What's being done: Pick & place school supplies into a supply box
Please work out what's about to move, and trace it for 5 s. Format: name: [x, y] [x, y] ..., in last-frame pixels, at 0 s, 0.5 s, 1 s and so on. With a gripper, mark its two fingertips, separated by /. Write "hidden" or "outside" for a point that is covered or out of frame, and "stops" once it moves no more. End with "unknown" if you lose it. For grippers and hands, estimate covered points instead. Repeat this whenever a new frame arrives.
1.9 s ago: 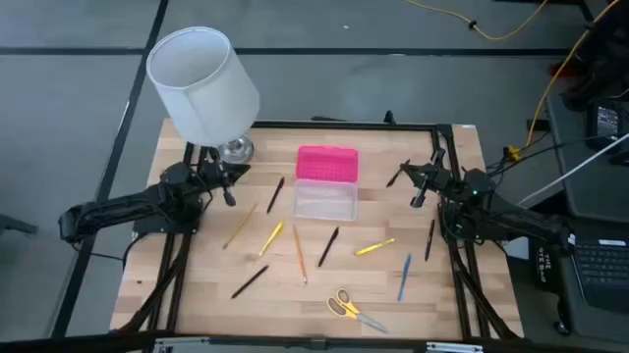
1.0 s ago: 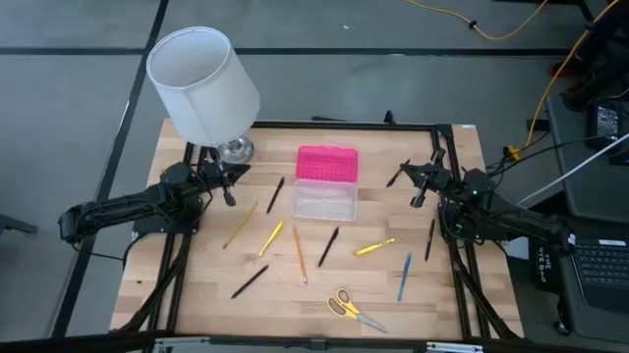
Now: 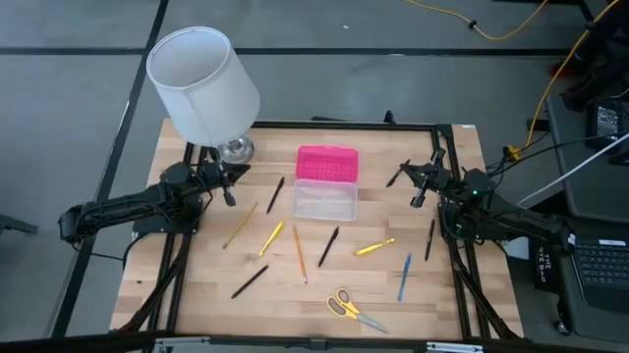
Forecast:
robot's left gripper: [251, 167]/[251, 167] [251, 167]/[251, 167] [251, 167]/[251, 167] [251, 167]/[251, 167] [251, 167]/[251, 167] [251, 167]/[251, 167] [251, 167]/[251, 167] [253, 174]/[253, 174] [255, 172]/[255, 172] [259, 170]/[259, 170] [266, 178]/[266, 178]

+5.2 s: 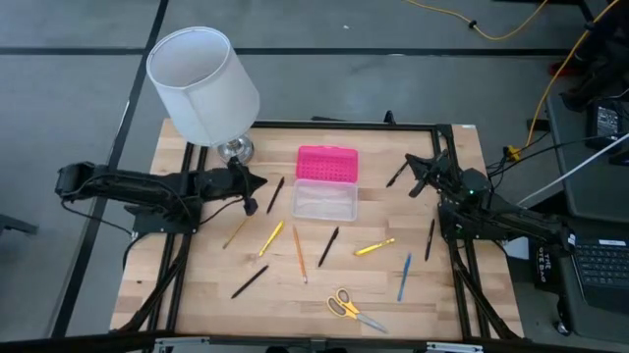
robot's left gripper: [268, 182]/[268, 182] [272, 195]/[272, 195] [283, 203]/[283, 203] [281, 193]/[281, 194] [278, 187]/[282, 192] [278, 188]/[282, 195] [271, 188]/[277, 193] [270, 192]/[276, 197] [274, 197]/[280, 202] [274, 198]/[276, 201] [274, 194]/[274, 194]

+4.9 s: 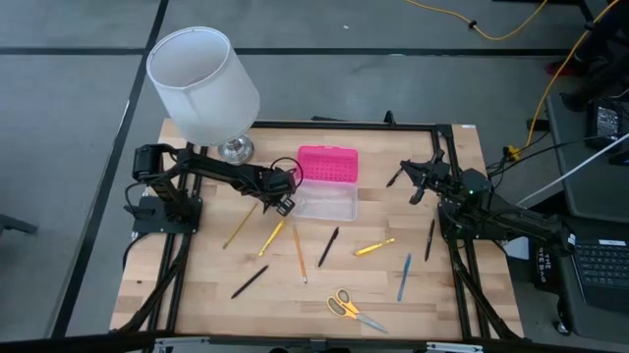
black pen: [274, 195] [269, 194] [275, 189] [287, 193] [294, 199] [304, 198] [322, 199] [321, 194] stops
robot's left gripper: [274, 197]/[274, 197] [269, 188]/[269, 188] [277, 185]/[277, 186] [293, 192]/[293, 192] [298, 201]/[298, 202] [304, 196]/[305, 197] [322, 199]/[322, 200] [318, 194]/[318, 195] stops

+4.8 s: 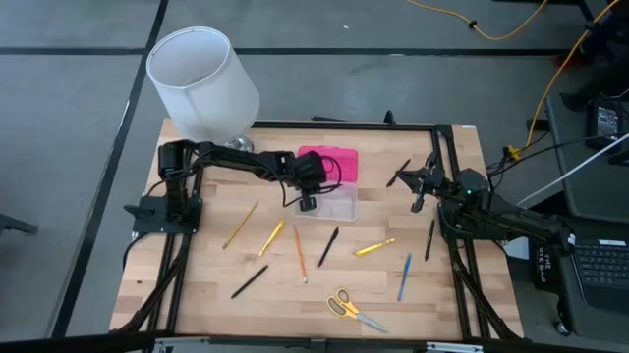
robot's left gripper: [320, 189]/[320, 190] [321, 192]/[321, 193] [323, 191]/[323, 195] [329, 187]/[330, 193] [319, 185]/[319, 191] [315, 212]/[315, 215] [308, 227]/[308, 228] [307, 235]/[307, 235] [301, 230]/[301, 230] [294, 222]/[294, 223] [294, 222]/[294, 222]
robot's right gripper: [396, 173]/[396, 172] [396, 173]/[396, 172] [396, 173]/[396, 172] [396, 173]/[397, 172] [396, 173]/[396, 172] [394, 180]/[394, 180] [394, 180]/[394, 179] [394, 180]/[394, 179] [392, 185]/[392, 184] [391, 183]/[391, 182] [380, 197]/[380, 196]

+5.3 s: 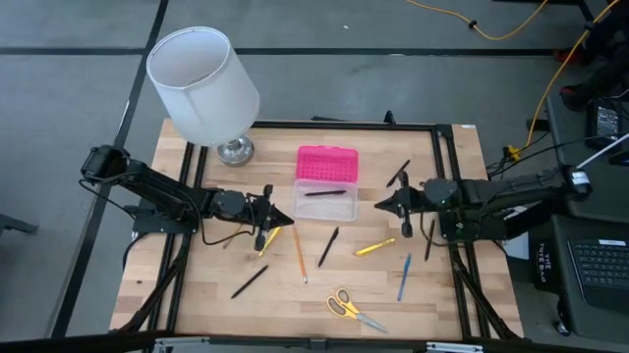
yellow marker: [374, 247] [374, 247] [374, 247] [374, 247] [374, 247] [374, 247] [374, 247] [374, 247] [374, 247] [372, 243] [370, 231]
robot's right gripper: [375, 208]/[375, 207] [375, 232]/[375, 231] [384, 242]/[384, 241] [386, 249]/[385, 246] [383, 250]/[380, 242] [379, 250]/[378, 241] [377, 252]/[375, 243] [376, 251]/[374, 245] [375, 249]/[374, 247] [373, 251]/[373, 249] [366, 232]/[366, 230]

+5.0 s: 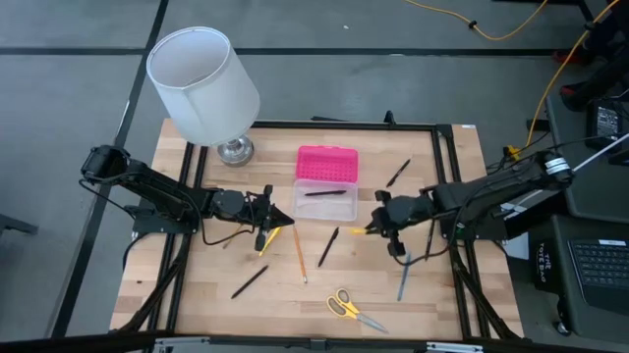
yellow marker: [370, 231] [360, 216] [361, 211] [344, 200] [331, 200] stops
robot's left gripper: [295, 222]/[295, 222] [295, 222]/[295, 222] [295, 222]/[295, 222] [295, 222]/[295, 222] [295, 222]/[295, 222] [295, 222]/[295, 222] [295, 222]/[295, 222] [295, 222]/[295, 222] [293, 225]/[293, 225] [290, 227]/[290, 228] [271, 229]/[271, 229]
robot's right gripper: [366, 232]/[366, 230] [352, 215]/[352, 213] [349, 208]/[349, 206] [337, 197]/[337, 195] [326, 204]/[326, 202] [327, 200]/[327, 198] [329, 201]/[328, 197] [328, 195]/[327, 190] [333, 200]/[332, 196] [341, 209]/[341, 207] [343, 208]/[343, 206]

